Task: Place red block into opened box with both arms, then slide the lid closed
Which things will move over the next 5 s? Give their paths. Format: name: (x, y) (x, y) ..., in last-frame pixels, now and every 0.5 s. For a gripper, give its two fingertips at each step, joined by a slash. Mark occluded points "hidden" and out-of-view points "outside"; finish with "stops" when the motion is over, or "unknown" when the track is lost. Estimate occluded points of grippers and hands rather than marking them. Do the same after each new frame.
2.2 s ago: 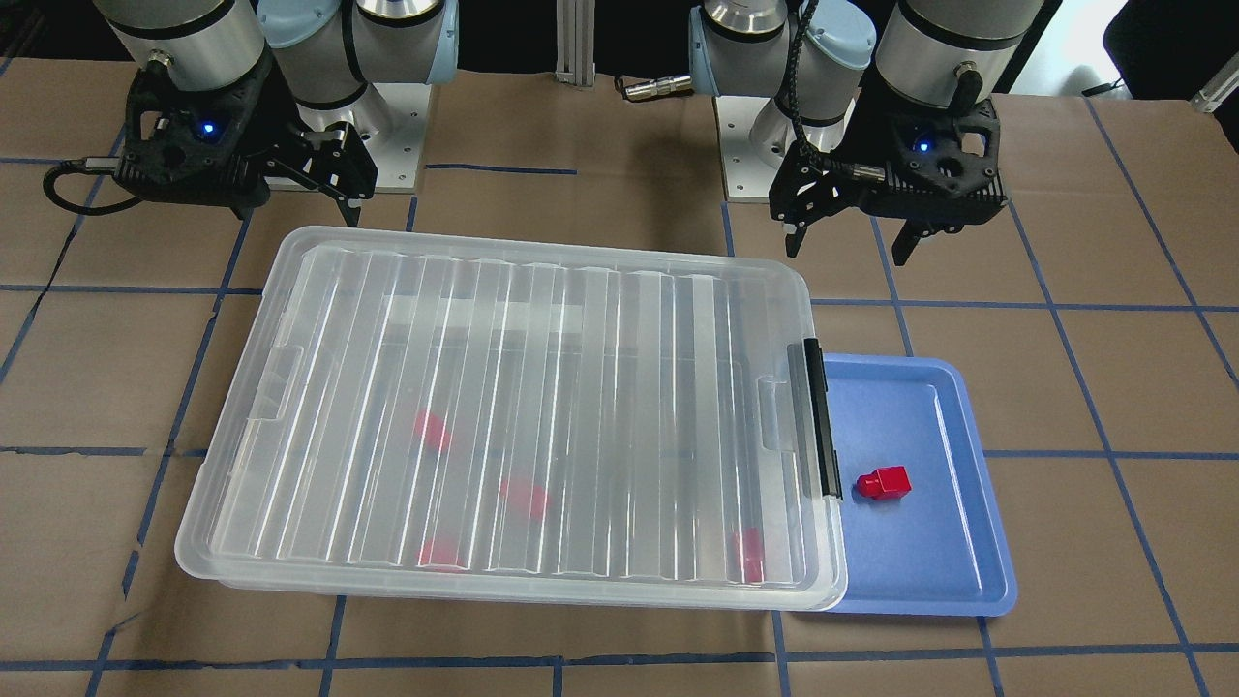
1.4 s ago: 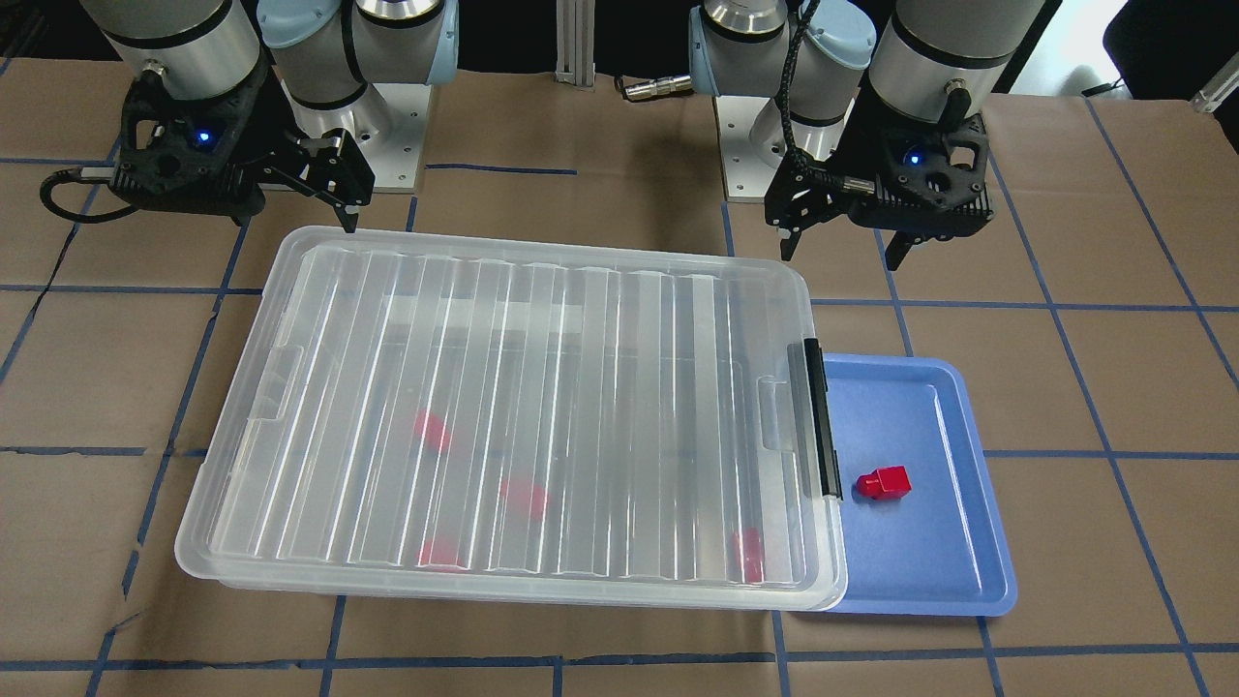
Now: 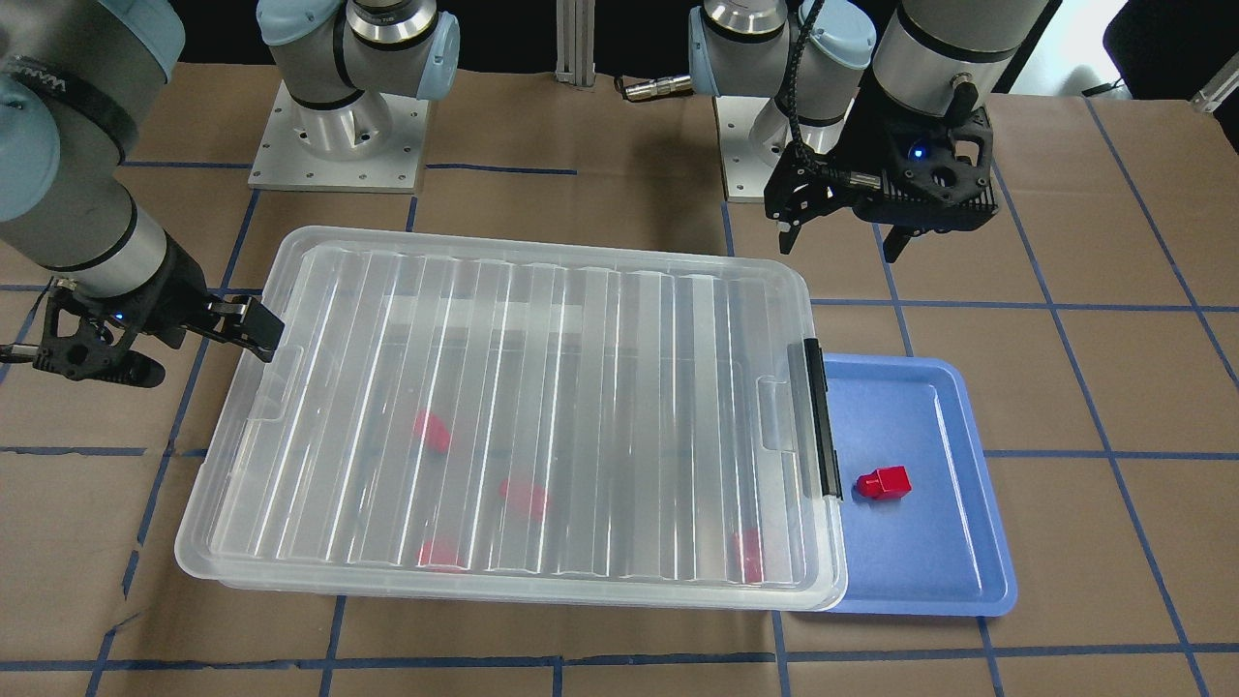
clear plastic lid: (527, 412) (514, 411) (502, 411) (462, 409) (423, 407) (384, 404) (348, 401) (315, 399) stops
robot's left gripper: (881, 257)/(786, 249) (882, 257)/(787, 250) (880, 256)/(786, 248) (875, 260)/(782, 253) (886, 272)/(793, 253) (912, 305)/(825, 262) (956, 350)/(884, 290) (948, 414)/(895, 345) (946, 463)/(908, 394) (930, 480)/(902, 412) (912, 502)/(888, 435)
robot's right gripper: (270, 352)/(186, 339) (276, 360)/(196, 347) (255, 361)/(174, 350) (211, 363)/(129, 354) (164, 365)/(80, 359) (128, 360)/(42, 356) (83, 353)/outside (45, 346)/outside (15, 332)/outside (33, 287)/outside (212, 249)/(98, 240)

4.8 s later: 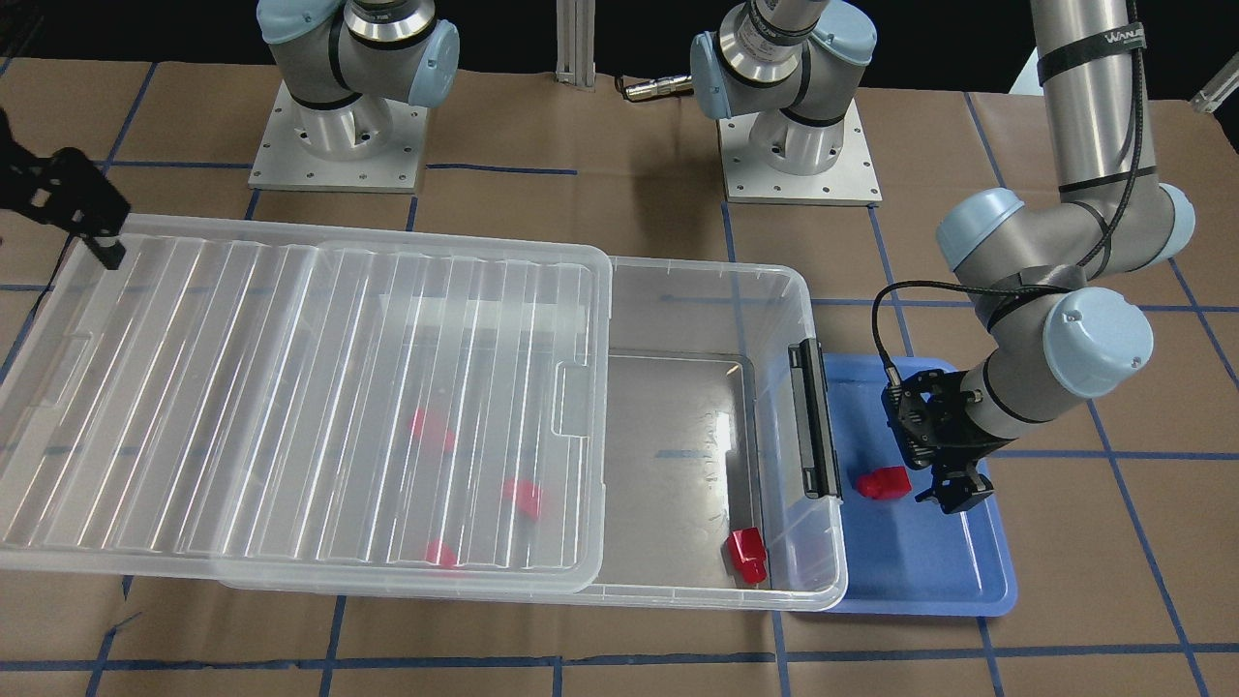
red block: (883, 482) (888, 473) (893, 464) (898, 456) (872, 396) (844, 332) (795, 330) (729, 383) (691, 424) (681, 451) (679, 457)
robot's left gripper: (919, 494)/(893, 426) (902, 506)/(880, 442) (892, 495)/(882, 460) (908, 470)/(900, 444) (930, 363)/(920, 335) (888, 320)/(877, 292) (800, 331)/(792, 303) (732, 391)/(728, 363) (697, 449)/(693, 423) (688, 468)/(685, 443) (691, 473)/(683, 421)
robot's right gripper: (117, 263)/(3, 254) (306, 238)/(194, 231) (344, 236)/(236, 231) (346, 248)/(241, 244) stops

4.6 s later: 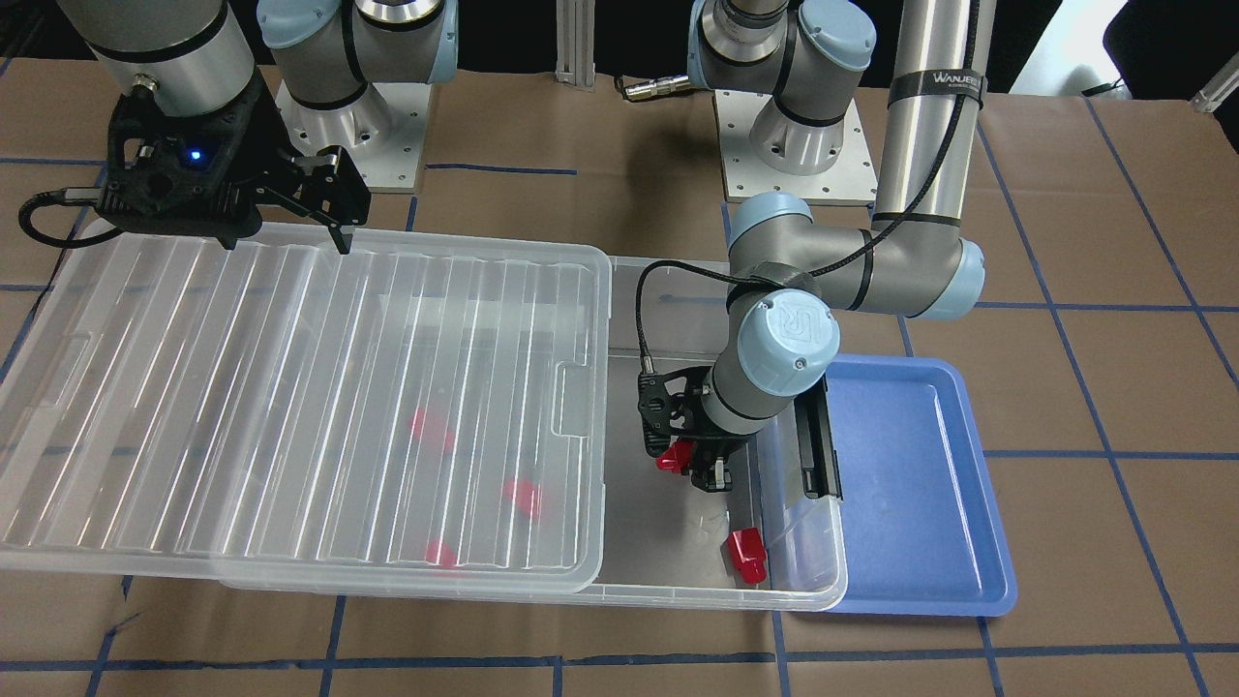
clear plastic lid: (310, 399) (310, 399) (310, 399) (310, 399) (310, 399) (310, 399) (310, 399) (310, 399) (324, 400) (341, 402) (363, 404)
robot's left gripper: (688, 469)/(684, 443) (696, 467)/(686, 407) (737, 369)/(720, 296) (788, 301)/(743, 229) (878, 298)/(790, 257) (909, 287)/(813, 276) (940, 275)/(843, 271) (1003, 239)/(906, 244) (981, 265)/(889, 272) (912, 272)/(819, 274) (905, 284)/(813, 286)
robot's right gripper: (343, 246)/(239, 241) (342, 247)/(239, 243) (295, 257)/(188, 256) (140, 273)/(27, 273) outside outside outside (1, 351)/outside (25, 345)/outside (44, 347)/outside (71, 350)/outside

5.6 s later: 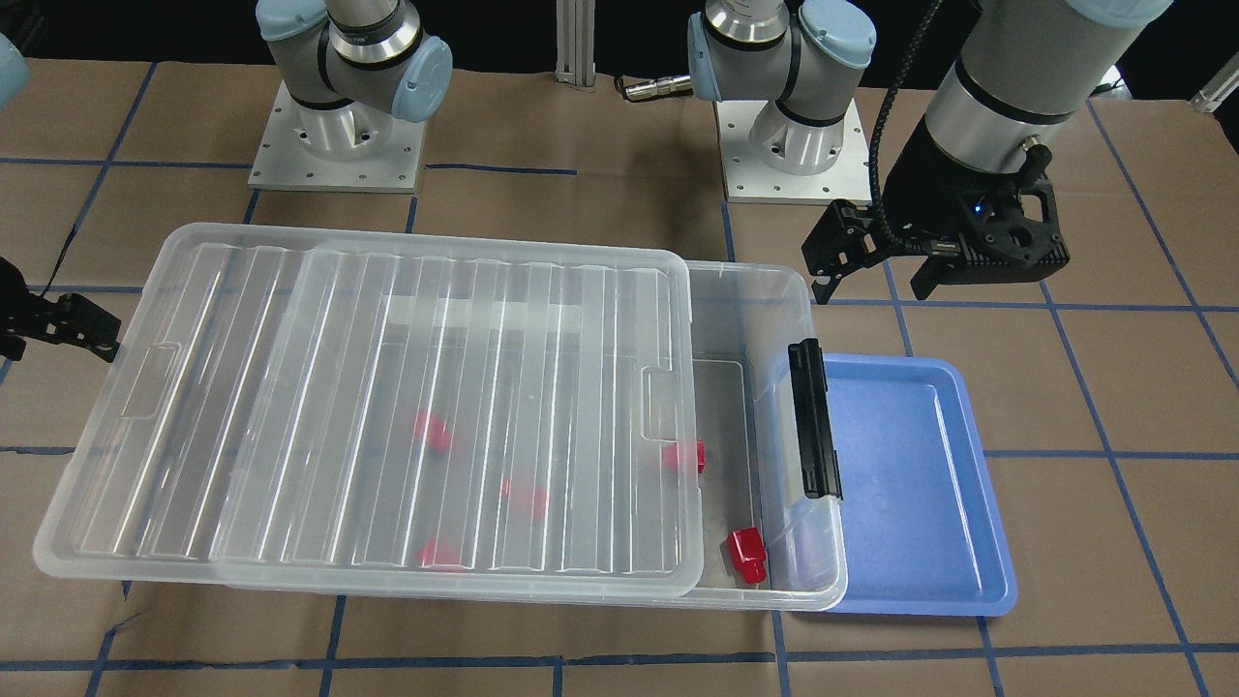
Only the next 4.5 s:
clear plastic lid: (399, 407) (430, 408) (462, 410) (493, 412) (517, 414) (527, 414) stops
robot's left gripper: (910, 291)/(820, 294) (904, 278)/(815, 281) (905, 285)/(816, 289) (911, 275)/(821, 279) (919, 241)/(823, 244) (894, 192)/(795, 190) (875, 184)/(774, 178) (867, 209)/(767, 202) (866, 202)/(768, 196) (874, 215)/(776, 210)
robot's right gripper: (111, 354)/(23, 351) (146, 353)/(61, 350) (178, 357)/(94, 354) (207, 361)/(123, 358) (229, 362)/(146, 360) (233, 364)/(148, 361) (226, 325)/(130, 322) (316, 260)/(213, 253) (358, 245)/(256, 236) (362, 247)/(262, 238)

